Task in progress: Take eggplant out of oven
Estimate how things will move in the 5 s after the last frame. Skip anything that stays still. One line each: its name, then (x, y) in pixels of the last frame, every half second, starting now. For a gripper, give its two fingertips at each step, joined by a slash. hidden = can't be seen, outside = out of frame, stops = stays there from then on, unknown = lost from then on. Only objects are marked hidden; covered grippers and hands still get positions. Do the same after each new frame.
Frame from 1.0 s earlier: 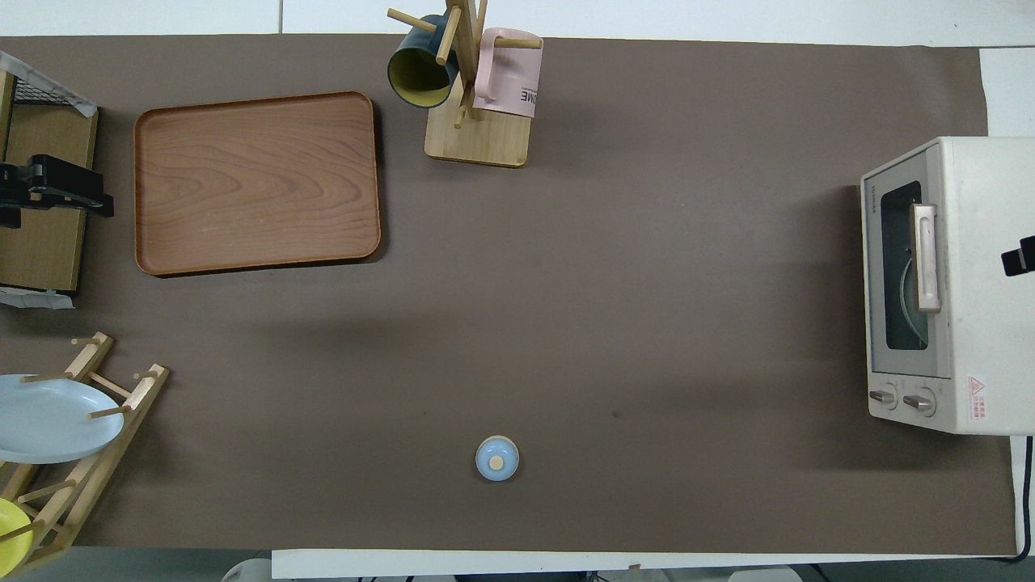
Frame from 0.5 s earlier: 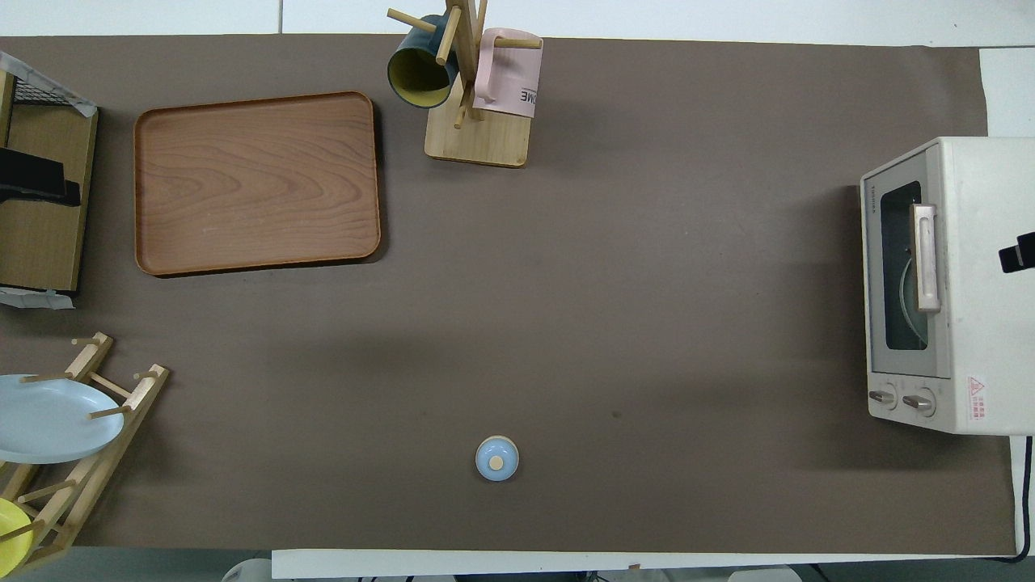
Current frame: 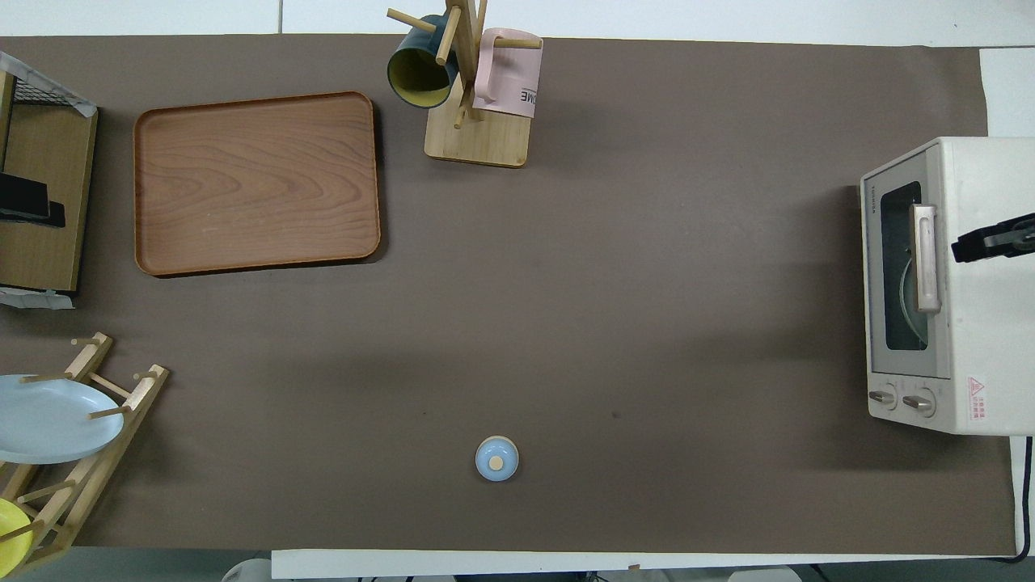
toaster oven door: (904, 262) (904, 262) (844, 270) (816, 274) stops
pale green plate: (928, 297) (928, 297) (928, 297) (928, 297) hidden hidden hidden (549, 295) (518, 301) (509, 302) (509, 302)
dark eggplant: hidden hidden (919, 315) (919, 315) hidden hidden hidden (577, 293) hidden (519, 306) (511, 311)
robot's left gripper: (50, 215)/outside (49, 222)/outside (50, 228)/outside (49, 229)/outside (49, 229)/outside (49, 229)/outside (48, 229)/outside (48, 230)/outside (120, 249)/(28, 265) (488, 281)/(430, 305) (511, 276)/(476, 291)
robot's right gripper: (992, 246)/(955, 253) (933, 251)/(932, 251) (803, 242)/(802, 242) (754, 223)/(736, 226) (854, 274)/(817, 276) (848, 289)/(821, 292) (724, 284)/(721, 284) (470, 290)/(468, 290) (523, 246)/(492, 241) (701, 257)/(695, 257) (746, 285)/(744, 286)

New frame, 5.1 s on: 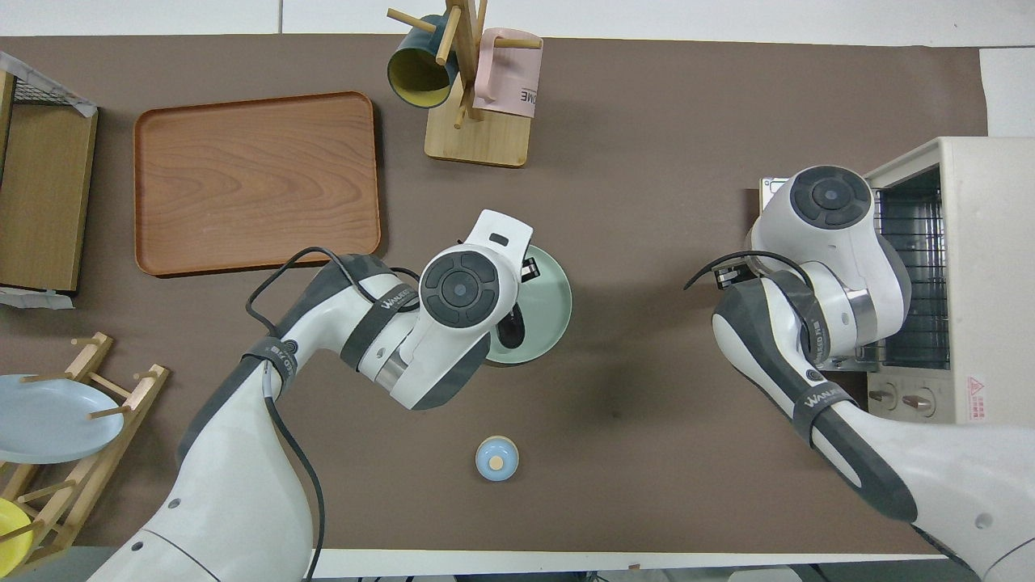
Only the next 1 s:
toaster oven door: (815, 275) hidden (904, 262)
dark eggplant: (509, 312) (304, 223) (260, 207)
robot's left gripper: (506, 276)/(477, 288) (306, 186)/(289, 191) (249, 172)/(188, 181)
robot's right gripper: (751, 286)/(749, 287) (803, 276)/(801, 277) (949, 283)/(912, 291)

